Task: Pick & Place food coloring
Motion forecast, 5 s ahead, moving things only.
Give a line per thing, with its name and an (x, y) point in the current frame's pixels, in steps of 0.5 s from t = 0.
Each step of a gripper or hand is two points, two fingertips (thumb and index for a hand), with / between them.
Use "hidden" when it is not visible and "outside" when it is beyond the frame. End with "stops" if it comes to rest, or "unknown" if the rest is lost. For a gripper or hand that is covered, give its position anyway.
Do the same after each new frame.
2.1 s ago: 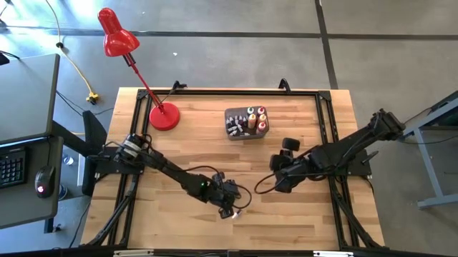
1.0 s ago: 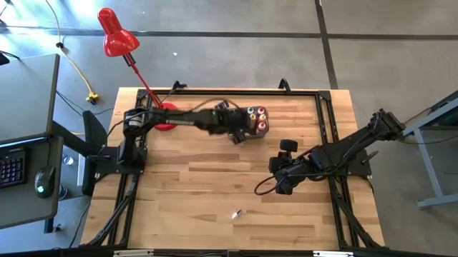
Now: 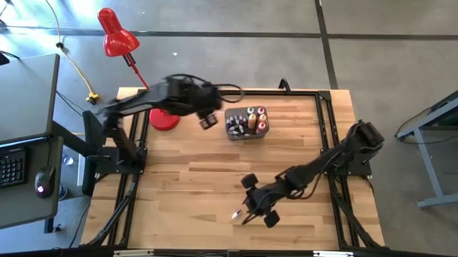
small white-capped food coloring bottle: (237, 213) (237, 213) (237, 213) (237, 213) (235, 207) (232, 199) (230, 193) hidden hidden hidden (243, 128)
robot's left gripper: (204, 95)/(209, 103) (193, 94)/(199, 103) (193, 93)/(199, 102) (196, 95)/(202, 104) (197, 98)/(203, 107) (197, 98)/(203, 107) (197, 98)/(203, 107) (198, 98)/(203, 107) (195, 97)/(201, 105) (195, 97)/(201, 105) (183, 97)/(189, 105)
robot's right gripper: (248, 211)/(244, 204) (241, 220)/(237, 213) (238, 214)/(235, 208) (237, 215)/(234, 209) (236, 214)/(234, 207) (235, 210)/(233, 205) (231, 184)/(231, 180) (238, 127)/(239, 123) (235, 125)/(237, 121) (235, 122)/(237, 115) (248, 115)/(251, 106)

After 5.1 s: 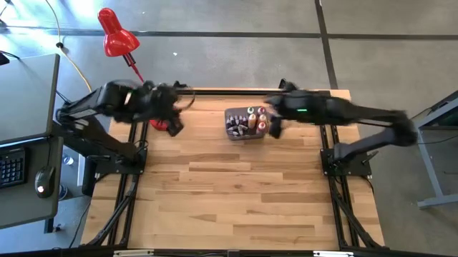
robot's left gripper: (178, 101)/(184, 109) (175, 138)/(178, 146) (178, 151)/(178, 160) stops
robot's right gripper: (258, 112)/(262, 103) (292, 135)/(293, 126) (296, 145)/(296, 136) (290, 149)/(290, 141) stops

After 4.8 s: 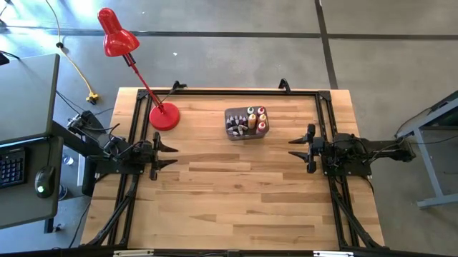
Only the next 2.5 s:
gloved human hand: outside outside outside (0, 227)/(6, 213) (15, 193)/(25, 180) (30, 180)/(37, 170)

